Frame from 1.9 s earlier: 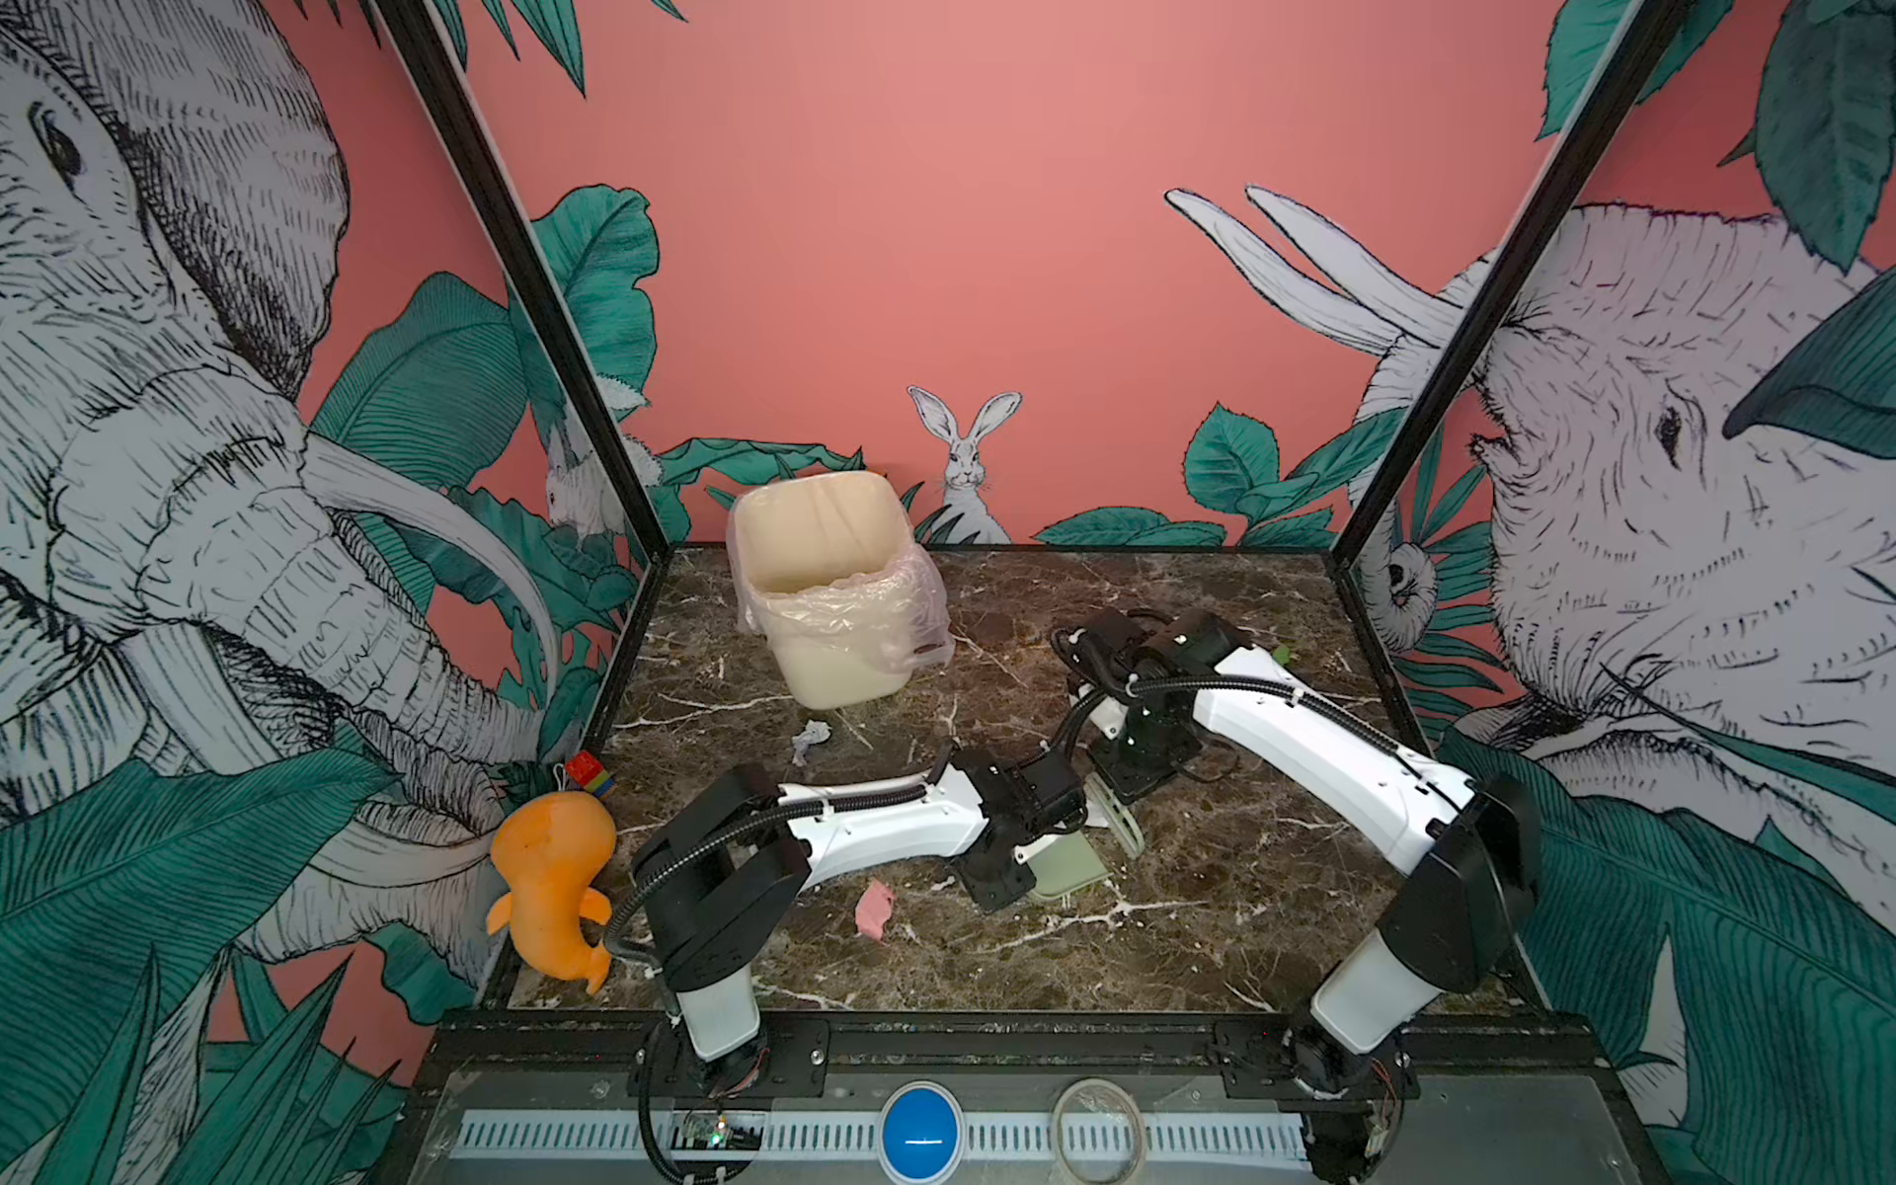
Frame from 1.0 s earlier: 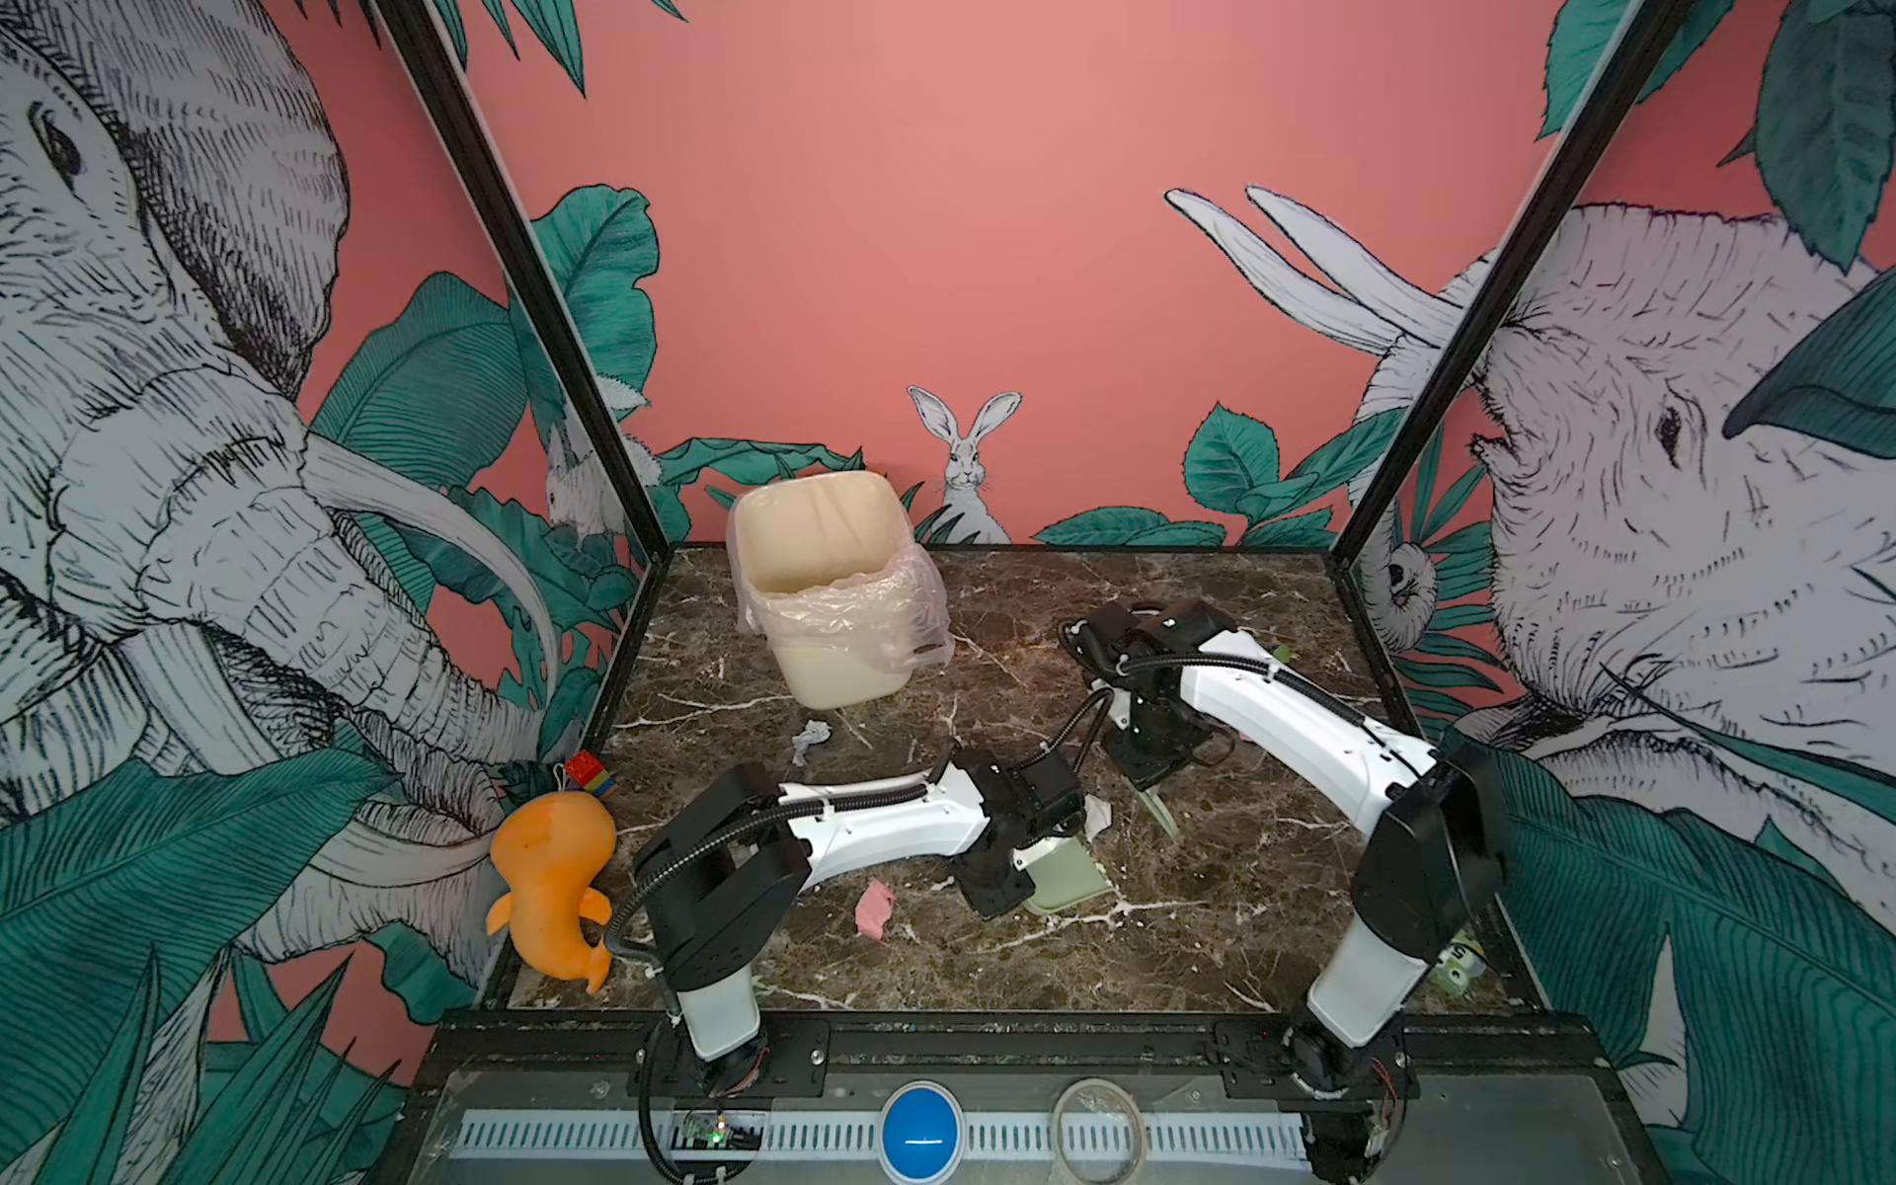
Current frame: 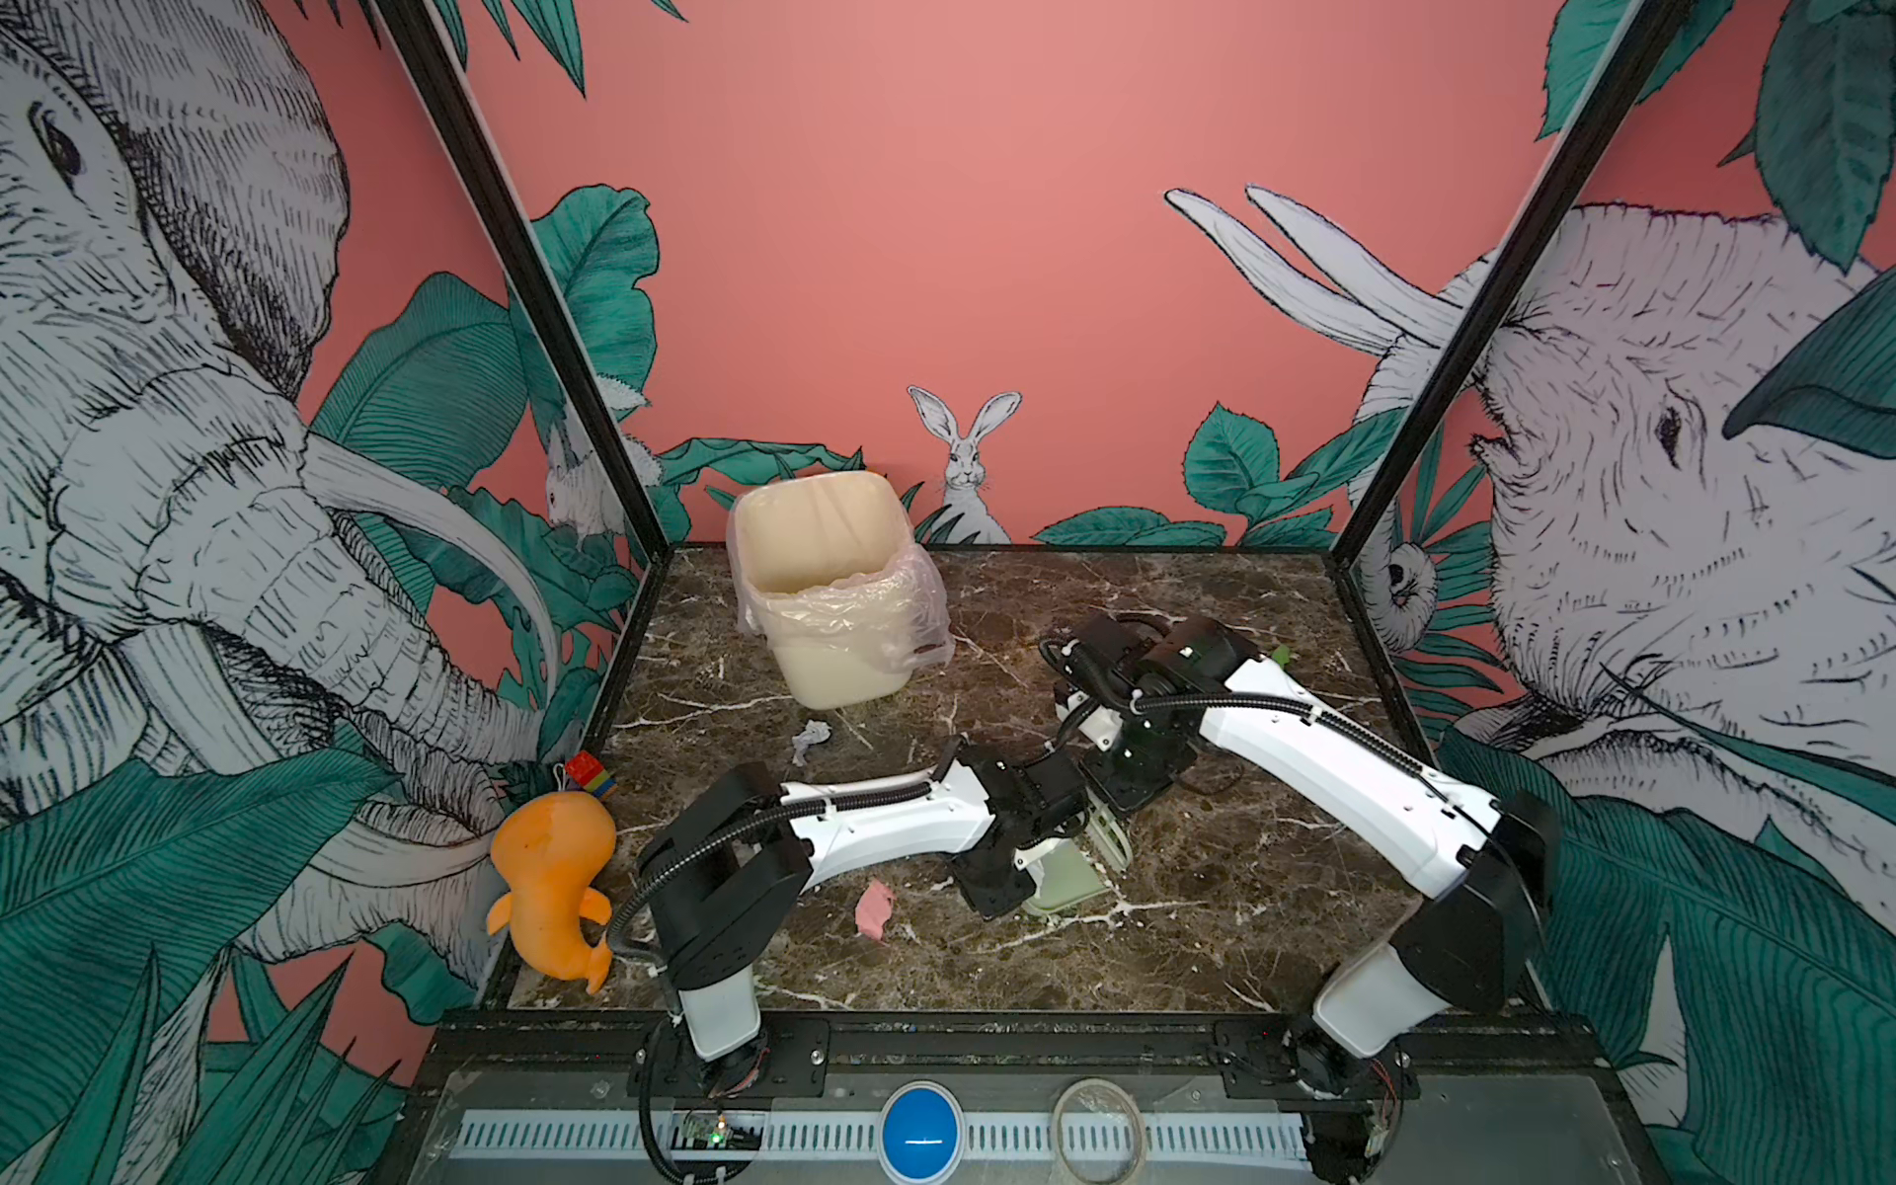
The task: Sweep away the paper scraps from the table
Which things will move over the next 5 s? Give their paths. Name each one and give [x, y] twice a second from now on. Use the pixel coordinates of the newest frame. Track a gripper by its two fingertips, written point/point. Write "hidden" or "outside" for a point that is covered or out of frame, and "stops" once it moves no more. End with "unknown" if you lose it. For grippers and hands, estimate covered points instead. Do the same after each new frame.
pale green dustpan: [1055, 877] [1061, 862] [1045, 803] [977, 673] [860, 572] [811, 530] [793, 514] [779, 498] [779, 498] [802, 518] [832, 543]
pale green hand brush: [1108, 827] [1152, 815] [1179, 809] [1179, 811] [1174, 809] [1173, 809] [1173, 809] [1173, 809] [1173, 819] [1073, 837] [948, 858]
robot's left gripper: [980, 891]/[987, 902] [985, 874]/[992, 884] [970, 830]/[978, 841] [900, 719]/[910, 728] [794, 630]/[807, 636] [737, 582]/[750, 588] [718, 559]/[729, 566] [741, 552]/[748, 562] [739, 538]/[743, 550] [740, 535]/[749, 545] [765, 603]/[777, 609]
robot's right gripper: [1112, 805]/[1114, 804] [1164, 801]/[1165, 800] [1199, 795]/[1201, 794] [1200, 799]/[1201, 799] [1198, 795]/[1200, 794] [1199, 795]/[1200, 794] [1198, 795]/[1200, 794] [1197, 795]/[1199, 795] [1197, 807]/[1198, 806] [1161, 804]/[1163, 804] [999, 827]/[1001, 827]

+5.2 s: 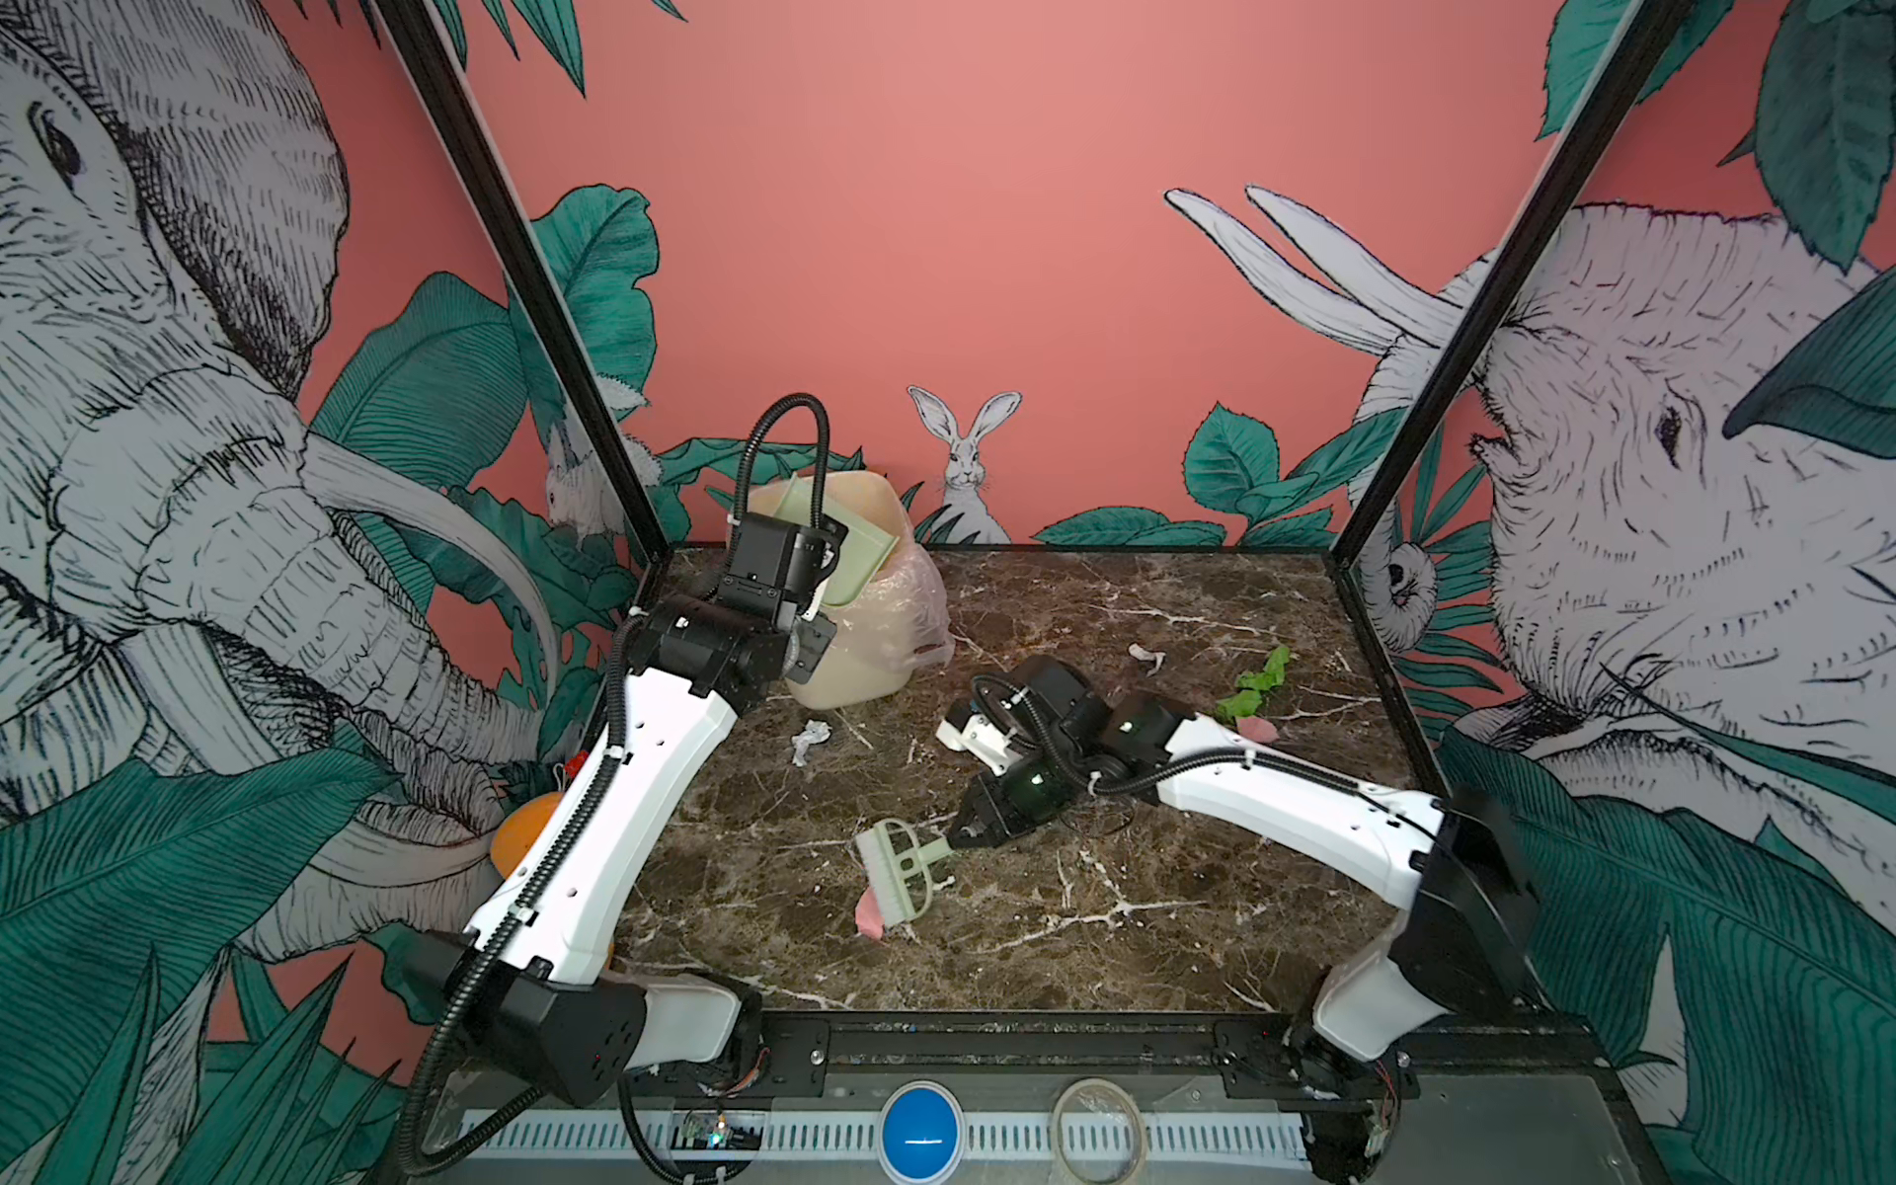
pale green dustpan: [841, 551] [844, 557] [847, 563] [842, 567] [827, 576] [816, 582] [815, 584] [820, 585] [827, 588] [839, 594] [857, 614]
pale green hand brush: [906, 865] [847, 904] [933, 886] [981, 842] [850, 799] [790, 763] [820, 753] [936, 773] [995, 788] [997, 845] [1027, 870]
pink paper scrap: [874, 909] [874, 909] [933, 874] [995, 850] stops
grey paper scrap: [809, 741] [809, 741] [809, 741] [809, 741] [809, 741] [809, 741] [832, 741] [949, 757] [1023, 769] stops
robot's left gripper: [776, 616]/[788, 623] [783, 620]/[795, 626] [785, 630]/[797, 636] [784, 633]/[796, 639] [771, 649]/[784, 655] [758, 657]/[771, 662] [757, 661]/[770, 666] [761, 662]/[774, 667] [775, 663]/[788, 668] [785, 665]/[797, 670] [805, 687]/[817, 692]
robot's right gripper: [953, 843]/[954, 843] [892, 870]/[893, 869] [974, 859]/[976, 859] [1033, 825]/[1034, 825] [891, 788]/[892, 788] [831, 750]/[832, 750] [854, 753]/[855, 753] [975, 776]/[976, 777] [1076, 791]/[1077, 792] [1006, 831]/[1007, 831] [1054, 846]/[1056, 845]

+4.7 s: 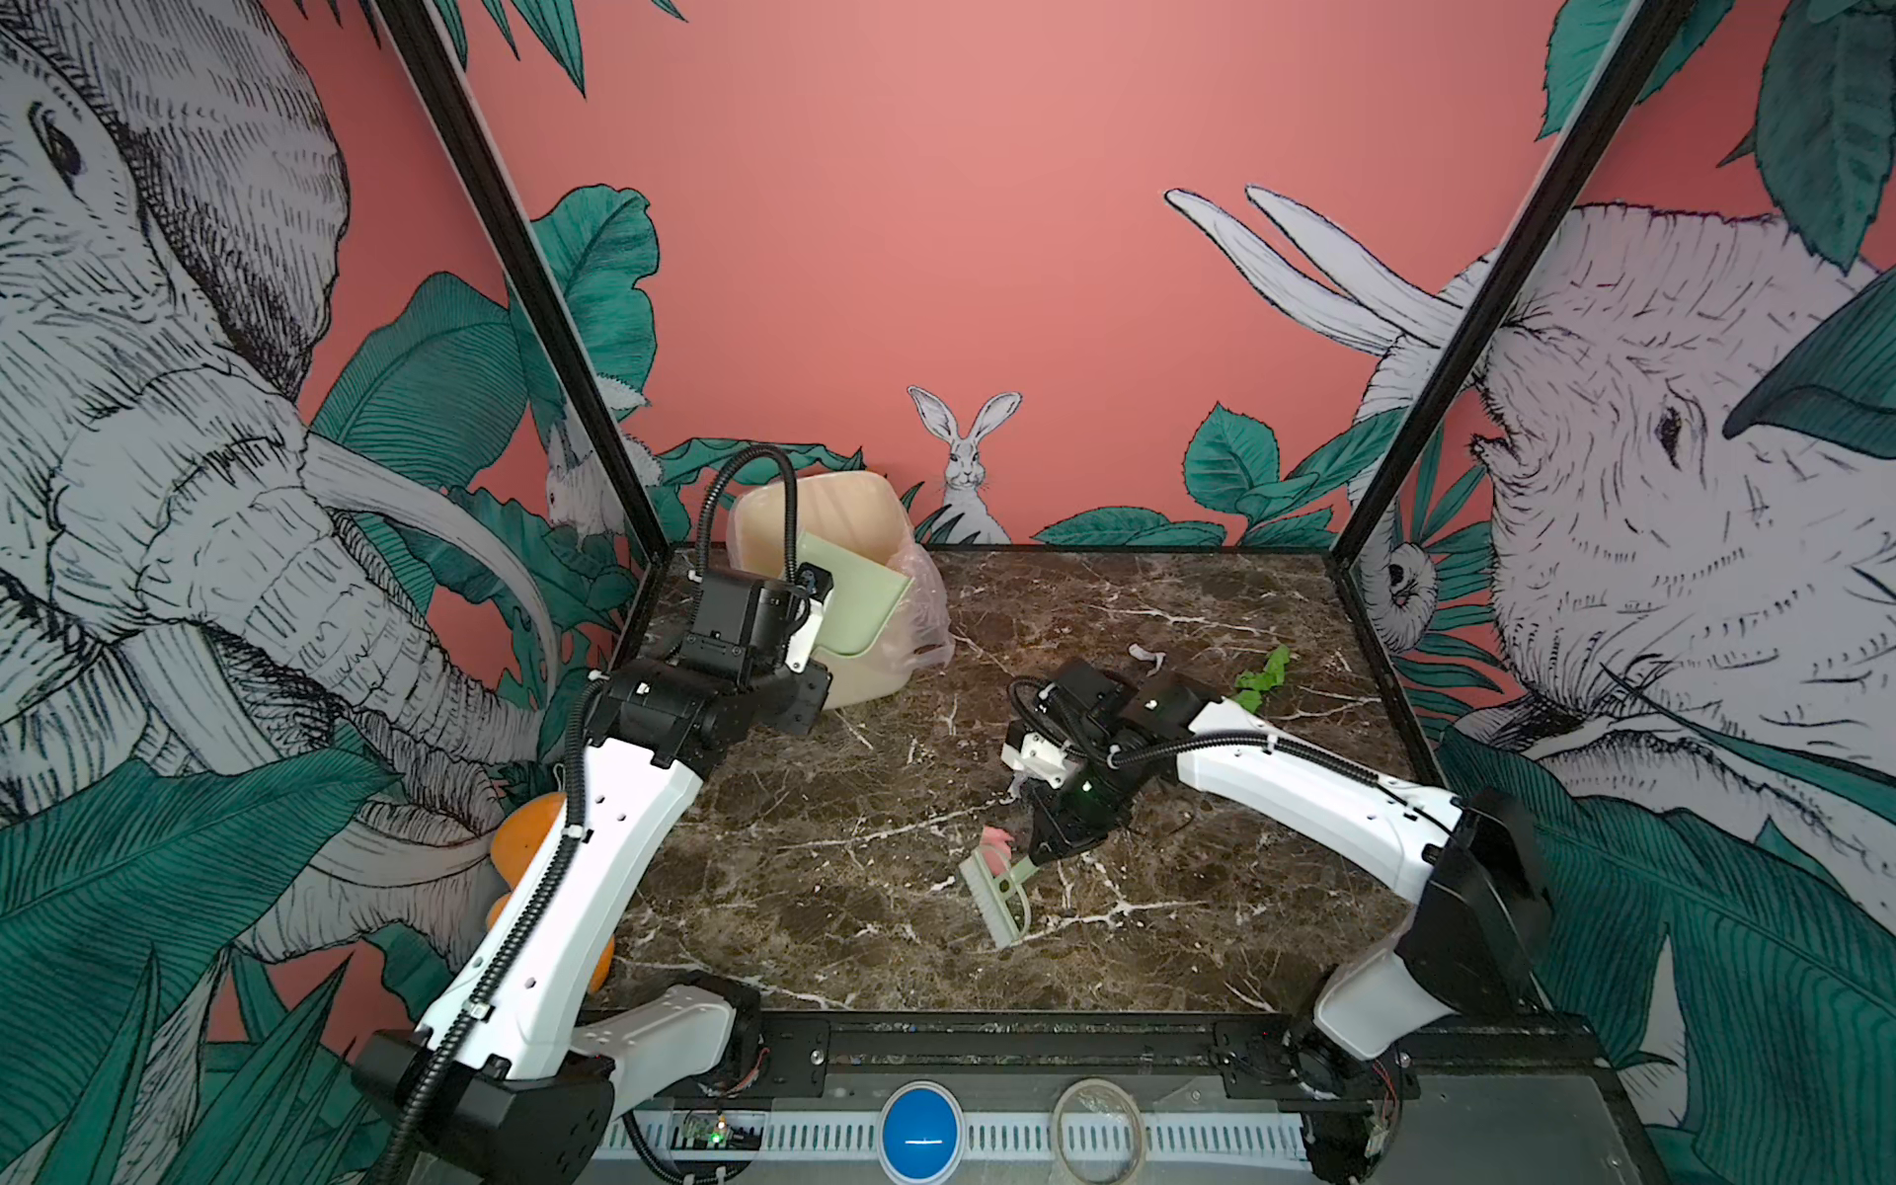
pale green dustpan: [847, 598] [872, 632] [923, 689] [966, 785] [968, 862] [978, 892] stops
pale green hand brush: [1001, 892] [1042, 850] [1060, 799] [1104, 745] [1094, 727] [1070, 720] [1067, 732] [1055, 750] [1044, 782] [1027, 812] [1034, 810]
pink paper scrap: [992, 850] [1000, 830] [1008, 821] [1011, 820] [1013, 818] [1013, 818] [1013, 818] [1013, 818] [1011, 828] [1001, 847] [999, 851]
robot's left gripper: [796, 673]/[808, 678] [821, 705]/[833, 711] [859, 746]/[871, 754] [906, 835]/[917, 844] [895, 907]/[905, 916] [905, 928]/[915, 937] stops
robot's right gripper: [1034, 859]/[1035, 859] [1064, 825]/[1066, 824] [1075, 787]/[1077, 786] [1123, 726]/[1124, 725] [1103, 709]/[1104, 708] [1078, 701]/[1079, 701] [1070, 713]/[1071, 712] [1052, 730]/[1053, 729] [1046, 767]/[1047, 766] [1029, 791]/[1031, 790] [1034, 793]/[1035, 792]

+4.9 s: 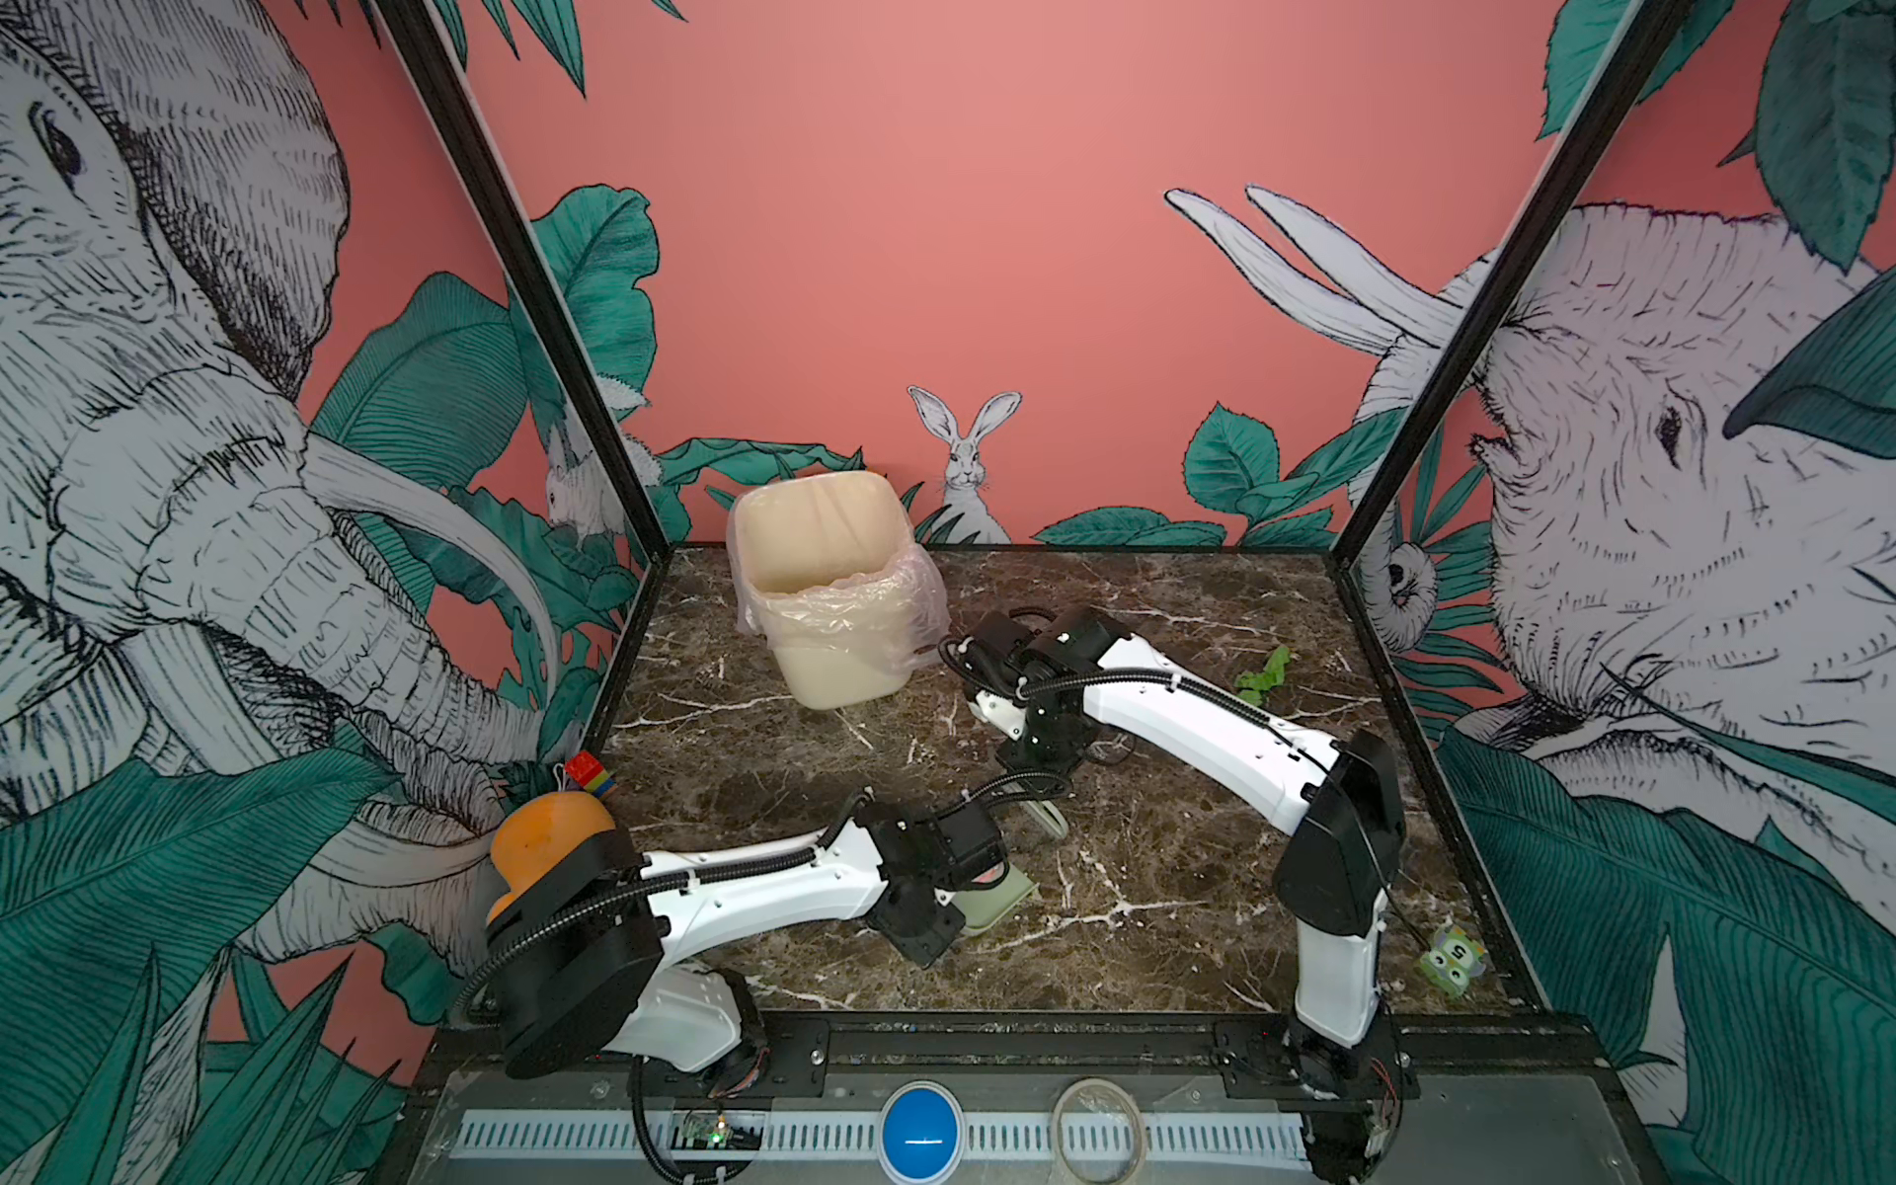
pale green dustpan: [986, 892] [986, 892] [986, 892] [986, 887] [998, 844] [995, 763] [957, 678] [865, 622] [755, 584] [747, 532] [761, 512]
pale green hand brush: [1037, 803] [1022, 837] [1022, 847] [1048, 819] [1088, 804] [1112, 798] [1120, 797] stops
pink paper scrap: [1001, 847] [991, 867] [990, 871] [987, 869] [996, 829] [991, 754] [951, 681] [859, 628] [755, 592] [748, 547] [764, 533]
grey paper scrap: hidden hidden hidden hidden [1004, 794] [992, 737] [951, 661] [853, 607] [746, 572] [741, 527] [755, 513]
robot's left gripper: [912, 929]/[921, 938] [911, 930]/[920, 939] [911, 930]/[920, 939] [912, 922]/[922, 931] [924, 894]/[933, 903] [929, 822]/[940, 830] [885, 746]/[897, 754] [800, 694]/[813, 700] [710, 663]/[724, 665] [697, 600]/[711, 602] [704, 577]/[717, 582]
robot's right gripper: [1039, 784]/[1040, 783] [1021, 821]/[1022, 820] [1021, 827]/[1022, 826] [1053, 792]/[1054, 791] [1113, 784]/[1114, 783] [1139, 785]/[1141, 785] [1148, 784]/[1149, 784] stops

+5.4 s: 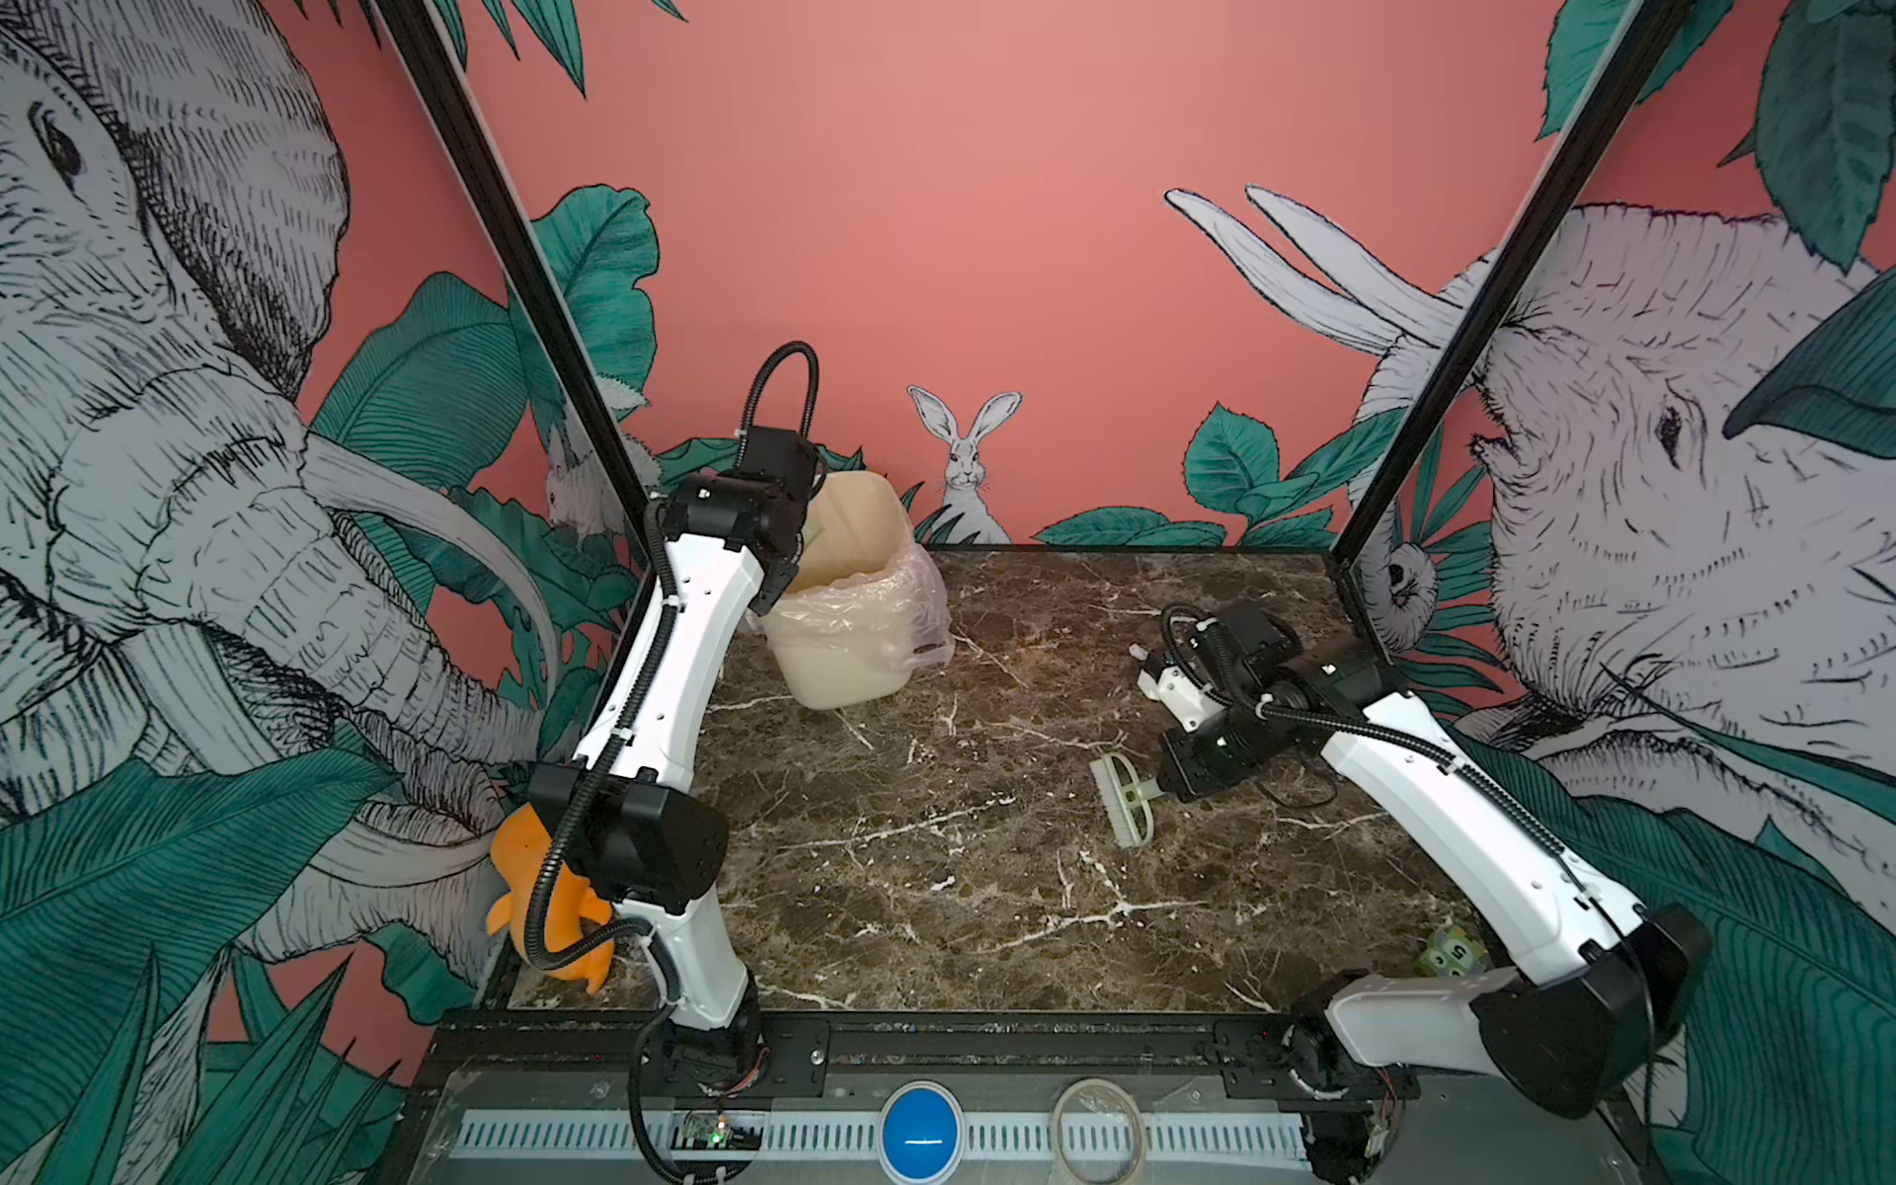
pale green dustpan: [773, 498] [779, 498] [782, 499] [786, 502] [804, 481] [867, 513] [999, 626] [1051, 696] [1058, 722] stops
pale green hand brush: [1129, 797] [1129, 809] [1129, 816] [1129, 811] [1133, 810] [1163, 798] [1236, 772] [1305, 758] [1304, 748] [1267, 748] [1237, 740]
small pink paper scrap: hidden hidden hidden hidden hidden hidden hidden [1256, 729] [1256, 729] [1225, 729] [1189, 731]
robot's left gripper: [716, 573]/[727, 580] [738, 563]/[745, 573] [739, 541]/[743, 552] [741, 531]/[743, 543] [736, 514]/[741, 526] [808, 556]/[816, 567] [932, 667]/[940, 678] [977, 738]/[984, 749] [983, 757]/[990, 768] stops
robot's right gripper: [1161, 783]/[1162, 783] [1161, 787]/[1163, 787] [1161, 800]/[1162, 799] [1164, 797]/[1165, 797] [1168, 796]/[1169, 795] [1176, 794]/[1178, 794] [1250, 770]/[1251, 769] [1316, 741]/[1317, 741] [1302, 723]/[1303, 722] [1260, 731]/[1261, 730] [1220, 737]/[1222, 736]

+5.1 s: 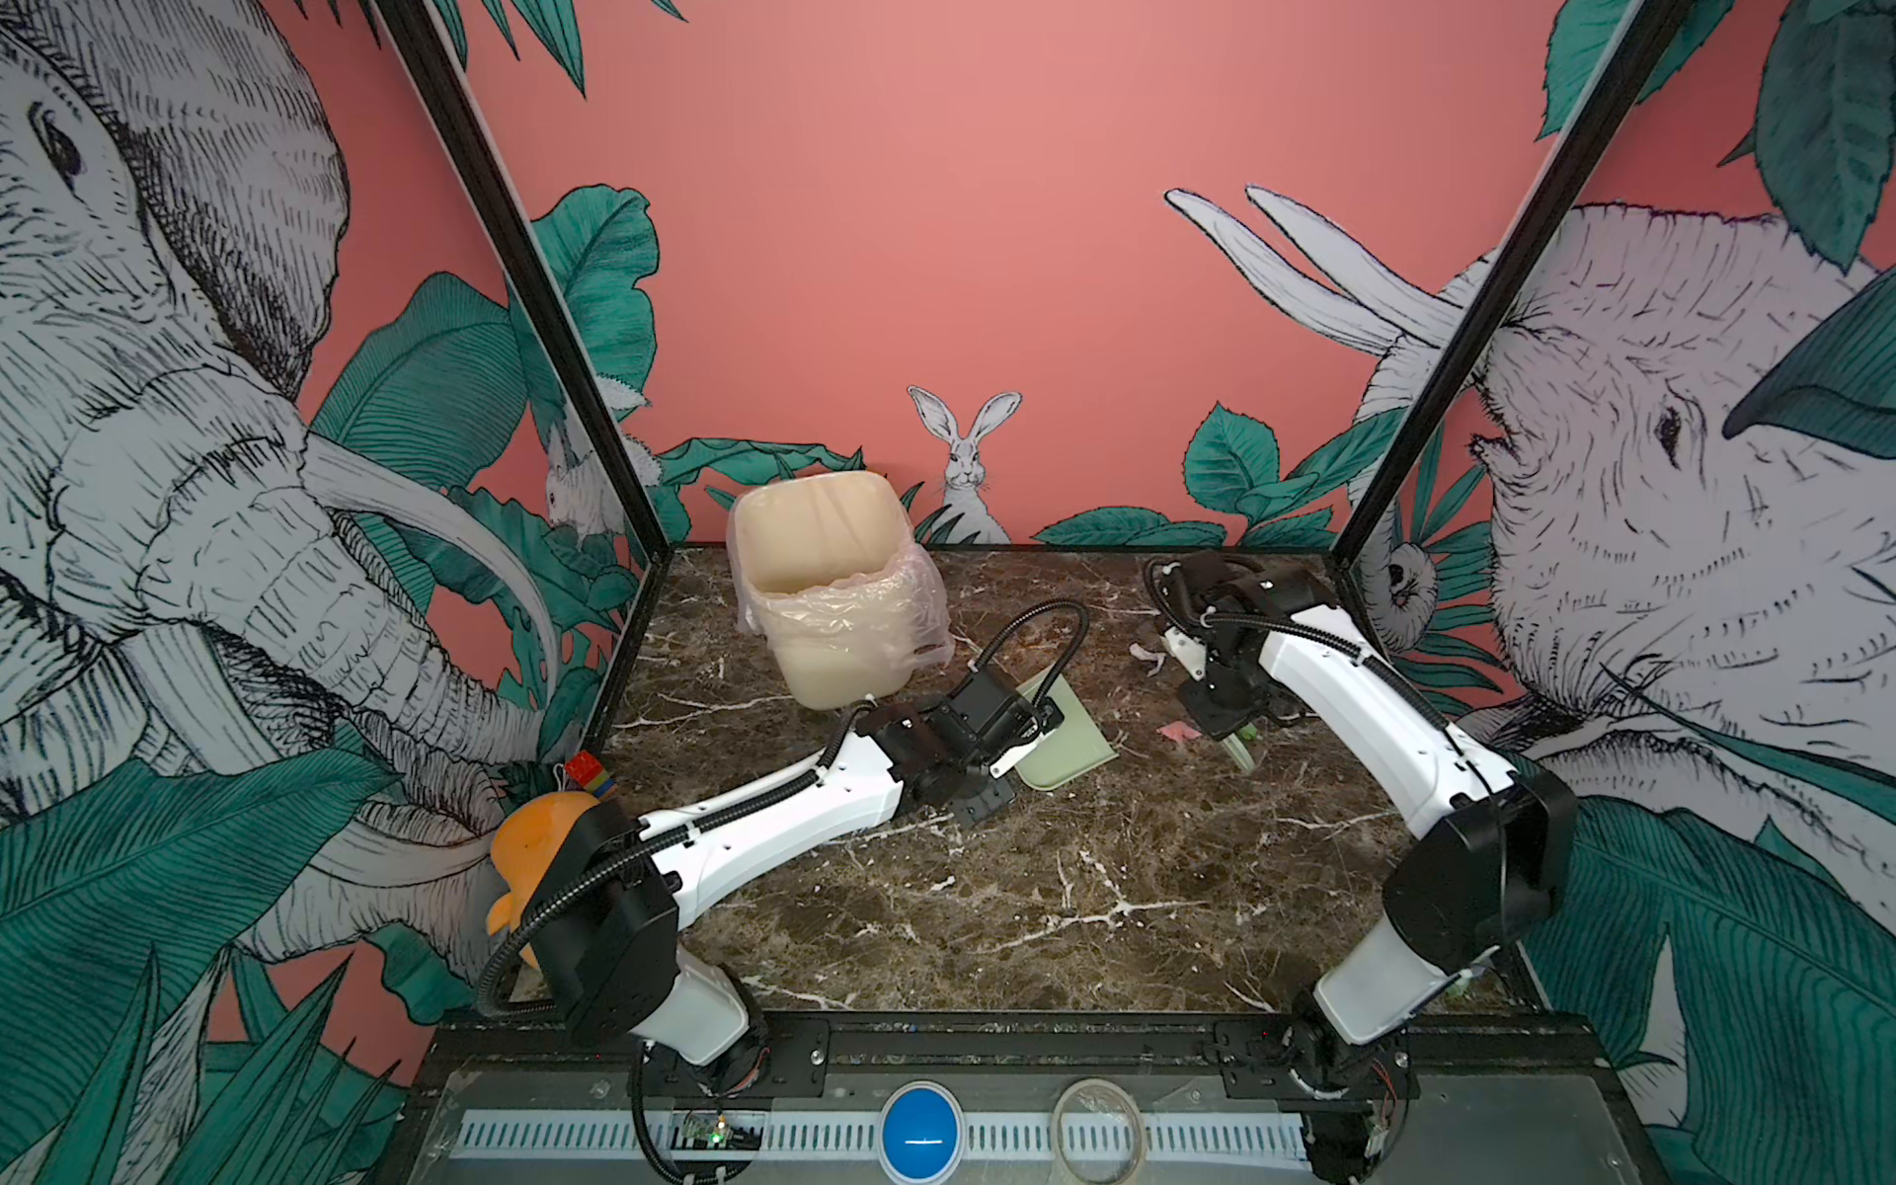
pale green dustpan: [1055, 738] [1046, 752] [1037, 764] [1036, 783] [1062, 835] [1076, 826] stops
pale green hand brush: [1229, 738] [1209, 720] [1176, 750] [1179, 750] [1181, 753] [1173, 759] [1170, 762] [1167, 767] [1167, 764] [1167, 754] [1161, 741]
small pink paper scrap: [1179, 732] [1179, 732] [1155, 752] [1132, 779] stops
robot's left gripper: [983, 769]/[989, 779] [974, 782]/[981, 792] [969, 792]/[975, 802] [967, 813]/[973, 823] [992, 846]/[998, 857] [1006, 841]/[1012, 851] stops
robot's right gripper: [1227, 720]/[1228, 720] [1201, 699]/[1202, 698] [1170, 732]/[1171, 731] [1178, 729]/[1179, 728] [1179, 729]/[1181, 728] [1174, 738]/[1175, 737] [1169, 745]/[1170, 745] [1161, 751]/[1163, 751] [1188, 743]/[1190, 743] [1185, 732]/[1186, 731] [1178, 713]/[1179, 713]

